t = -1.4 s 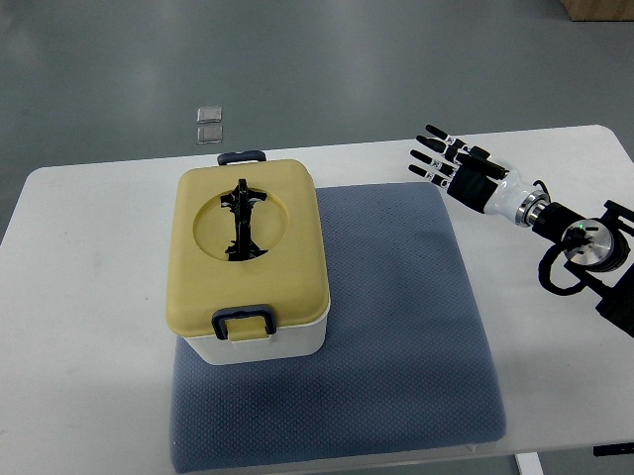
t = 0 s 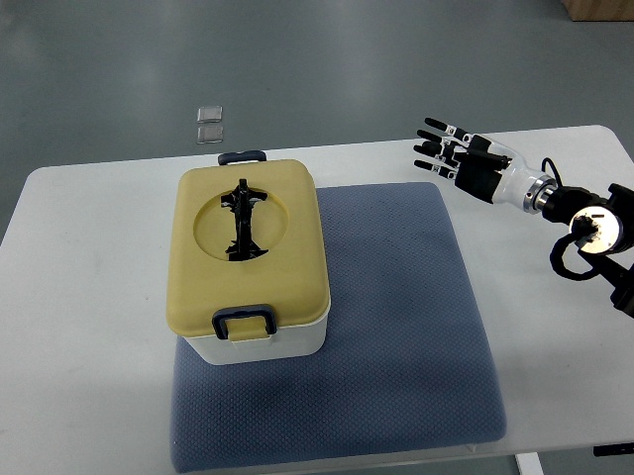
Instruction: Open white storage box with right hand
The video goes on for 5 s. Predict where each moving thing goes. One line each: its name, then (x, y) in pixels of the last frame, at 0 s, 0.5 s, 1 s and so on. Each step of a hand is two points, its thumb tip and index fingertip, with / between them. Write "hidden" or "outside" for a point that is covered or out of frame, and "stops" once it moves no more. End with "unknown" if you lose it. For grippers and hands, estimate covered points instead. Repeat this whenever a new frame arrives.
yellow lid with black handle: (248, 244) (248, 244) (248, 244) (248, 244) (248, 244) (248, 244) (249, 245) (253, 235) (245, 173) (403, 150) (416, 218)
white and black robot hand: (424, 146)/(425, 121) (386, 129)/(367, 47) (345, 193)/(263, 127) (299, 208)/(203, 174) (275, 217)/(176, 197) (271, 222)/(177, 202) (265, 219)/(203, 210) (260, 195)/(233, 205) (274, 121)/(245, 127) (399, 104)/(368, 105) (436, 179)/(404, 170)

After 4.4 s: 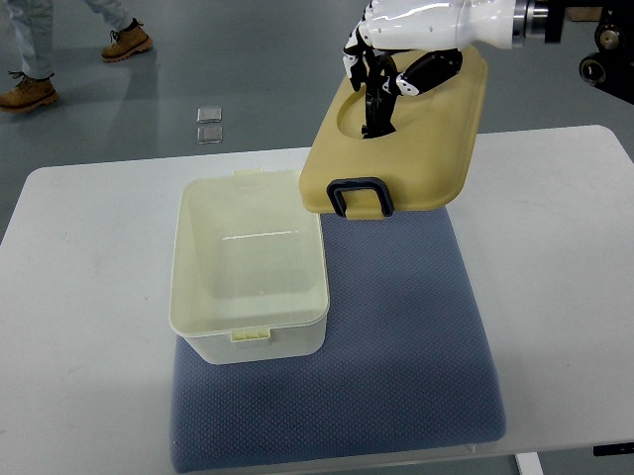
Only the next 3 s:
yellow lid with black handle: (398, 134) (419, 211) (406, 245) (395, 273) stops
white and black robot hand: (388, 86)/(357, 89) (438, 171)/(412, 167) (427, 207)/(374, 178) (419, 227)/(347, 175) (413, 183)/(366, 117) (387, 138)/(387, 77) (420, 131)/(391, 106)

